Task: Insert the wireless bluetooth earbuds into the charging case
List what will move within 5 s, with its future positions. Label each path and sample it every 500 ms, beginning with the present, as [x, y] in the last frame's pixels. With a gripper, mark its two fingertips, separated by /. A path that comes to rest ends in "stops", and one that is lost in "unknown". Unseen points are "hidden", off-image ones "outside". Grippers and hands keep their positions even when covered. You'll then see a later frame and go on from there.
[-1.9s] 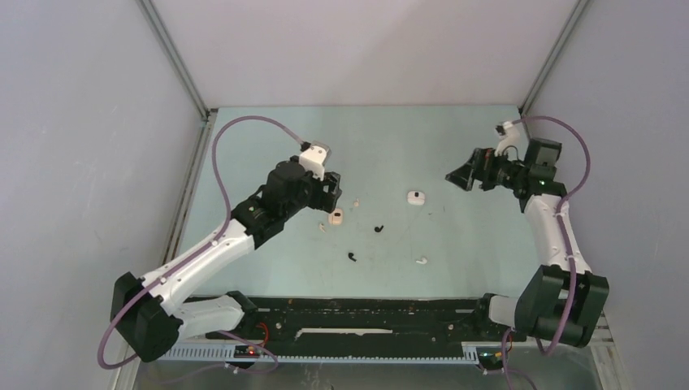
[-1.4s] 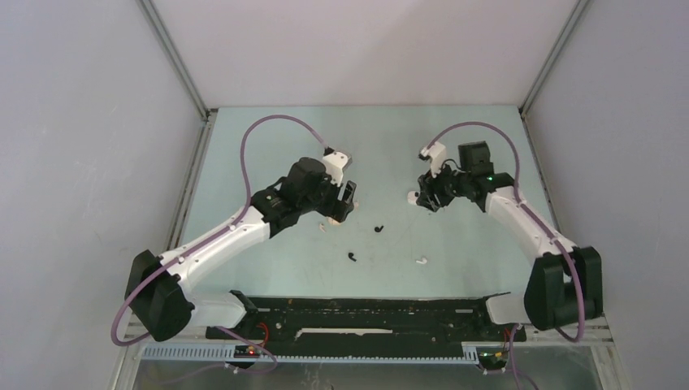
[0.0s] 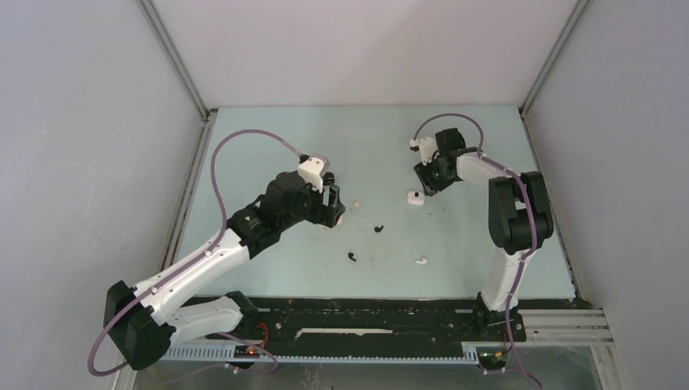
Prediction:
white charging case: [416, 198] [408, 199] [401, 200] [399, 205] [397, 210] [396, 215] [397, 218] [398, 218] [398, 218] [396, 214] [393, 210]
robot's left gripper: [321, 199]/[344, 209] [322, 197]/[344, 207] [322, 198]/[345, 207] [322, 199]/[345, 208] [322, 200]/[345, 209] [322, 201]/[344, 211] [321, 201]/[344, 211] [321, 201]/[344, 211] [320, 201]/[343, 211] [323, 203]/[346, 213] [346, 208]/[364, 214]
robot's right gripper: [426, 193]/[435, 187] [413, 206]/[423, 197] [402, 209]/[410, 198] [401, 211]/[409, 196] [396, 211]/[402, 198] [401, 229]/[407, 216] [400, 216]/[412, 202] [391, 217]/[404, 204] [393, 223]/[403, 212] [396, 221]/[406, 212] [393, 215]/[400, 202]

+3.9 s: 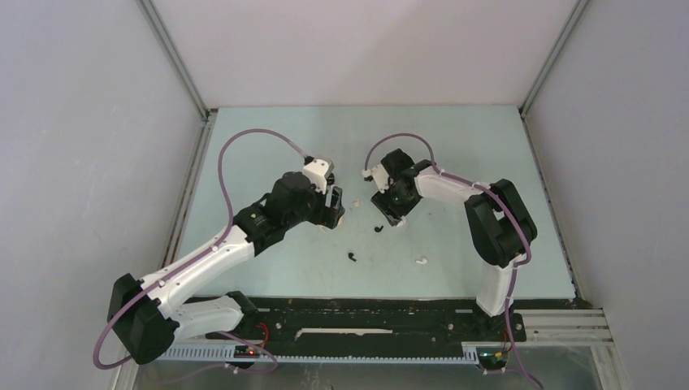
white charging case: [398, 219] [396, 215] [393, 211] [392, 216] [391, 224] [390, 228] [390, 227] [387, 237] [380, 245] stops
robot's left gripper: [321, 201]/[343, 211] [322, 203]/[345, 213] [342, 209]/[361, 215] [368, 214]/[380, 218] [379, 220]/[388, 221] [384, 231]/[391, 231] [389, 232]/[394, 233] [386, 237]/[386, 238] [378, 249]/[378, 249] stops
robot's right gripper: [392, 223]/[403, 212] [395, 221]/[404, 212] [393, 212]/[400, 199] [393, 235]/[396, 220] [392, 237]/[394, 221] [392, 236]/[395, 220] [392, 237]/[394, 221] [397, 237]/[401, 213] [394, 249]/[393, 231] [387, 252]/[386, 237] [389, 249]/[388, 243]

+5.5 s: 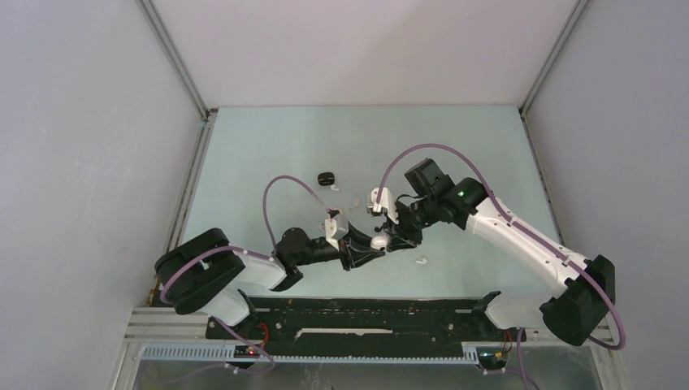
white charging case: [379, 242] [378, 242] [378, 245] [380, 245] [379, 239] [373, 232] [368, 228] [364, 224] stops
robot's left gripper: [384, 245]/[385, 252] [384, 245]/[386, 252] [385, 246]/[386, 252] [386, 249]/[387, 255] [385, 247]/[386, 253] [372, 233]/[375, 238] [367, 229]/[370, 234] stops
robot's right gripper: [387, 248]/[387, 241] [387, 248]/[387, 242] [386, 251]/[386, 241] [385, 244]/[386, 231] [399, 222]/[401, 212] [421, 242]/[430, 236] [420, 256]/[427, 254] [417, 260]/[424, 258] [422, 259]/[428, 256] [432, 243]/[437, 241] [429, 244]/[439, 239]

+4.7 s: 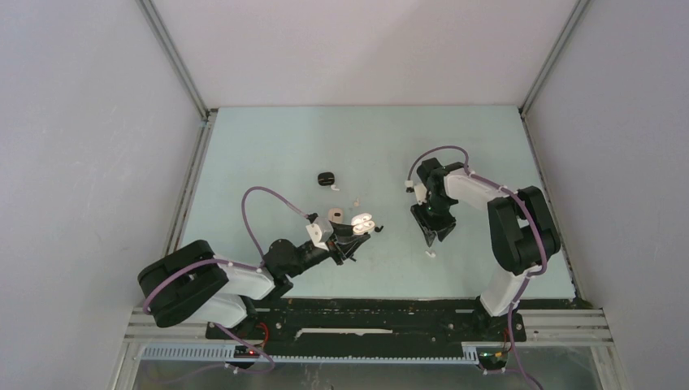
white charging case: [363, 224] [363, 224] [363, 224] [363, 224] [363, 224] [363, 225] [363, 225] [363, 226] [363, 226] [366, 224] [371, 207]
white earbud: [431, 254] [431, 254] [432, 254] [432, 254] [430, 254] [432, 254] [434, 254] [435, 254] [436, 253] hidden [409, 195]
robot's left gripper: [366, 228]/[369, 233] [366, 228]/[369, 233] [366, 229]/[369, 234] [366, 229]/[369, 234] [366, 229]/[369, 234] [366, 230]/[369, 234] [366, 230]/[369, 235] [366, 231]/[369, 236] [366, 231]/[369, 236] [369, 230]/[372, 235] [376, 210]/[379, 214]
robot's right gripper: [429, 244]/[439, 239] [428, 247]/[437, 241] [430, 255]/[439, 249] [432, 242]/[440, 238] [427, 249]/[436, 243] [430, 253]/[439, 246] [432, 252]/[439, 247] [434, 255]/[440, 251] [435, 250]/[438, 247] [425, 206]/[428, 203] [401, 183]/[404, 178]

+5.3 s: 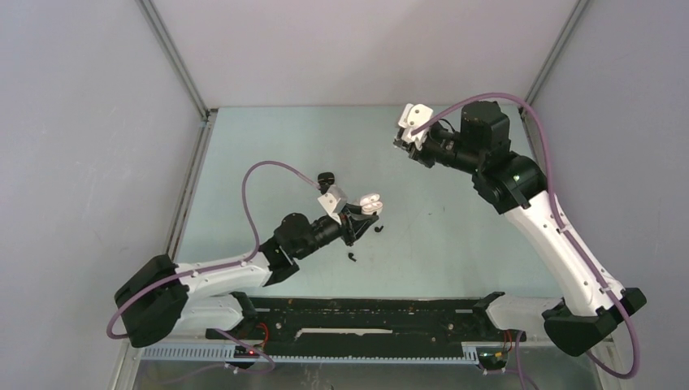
white charging case: [370, 204] [364, 198] [360, 204] [357, 208] [354, 208] [354, 210] [353, 211] stops
white earbud: hidden [394, 172] [387, 191] [382, 199] [374, 208] [365, 208] [362, 209] [362, 209] [360, 210] stops
robot's left gripper: [374, 211]/[377, 215] [368, 205]/[372, 209] [364, 211]/[368, 216] [362, 213]/[366, 218] [359, 212]/[363, 217] [359, 214]/[363, 219] [360, 215]/[364, 220] stops
robot's right gripper: [395, 140]/[398, 134] [392, 171]/[395, 165] [384, 195]/[386, 190] [381, 198]/[384, 192] [372, 208]/[374, 203] [364, 209]/[366, 203] [361, 210]/[363, 204] [361, 209]/[362, 204] [360, 212]/[361, 206] stops

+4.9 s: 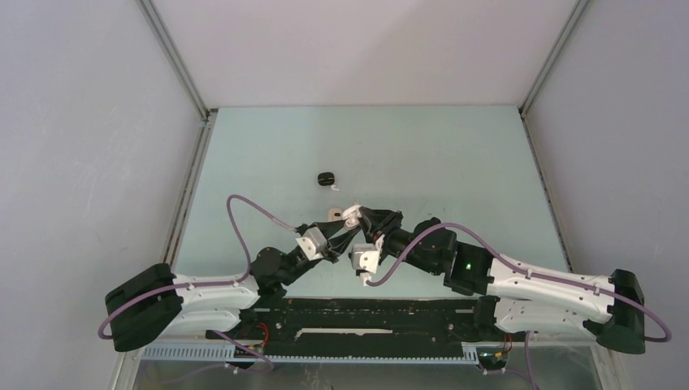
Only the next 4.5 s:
white charging case: [352, 215] [349, 215] [348, 215] [349, 216] [348, 215] [345, 214] [332, 209] [329, 209] [333, 210] [337, 213]
white earbud: [357, 213] [356, 213] [355, 214] [354, 216] [350, 220] [346, 218] [335, 212] [332, 212] [336, 213] [340, 216]
robot's left gripper: [357, 219]/[361, 224] [353, 217]/[358, 222] [354, 217]/[358, 222] [354, 219]/[358, 224] [354, 219]/[358, 224] [353, 217]/[357, 222] [339, 211]/[344, 215] [335, 214]/[339, 218] [339, 214]/[343, 218] [342, 219]/[346, 223]
robot's right gripper: [358, 215]/[358, 210] [356, 213]/[357, 208] [355, 215]/[356, 210] [356, 219]/[356, 213] [355, 222]/[355, 211] [369, 210]/[373, 191] [415, 183]/[426, 169] [384, 190]/[391, 183] [331, 181]/[341, 175] [323, 185]/[335, 179]

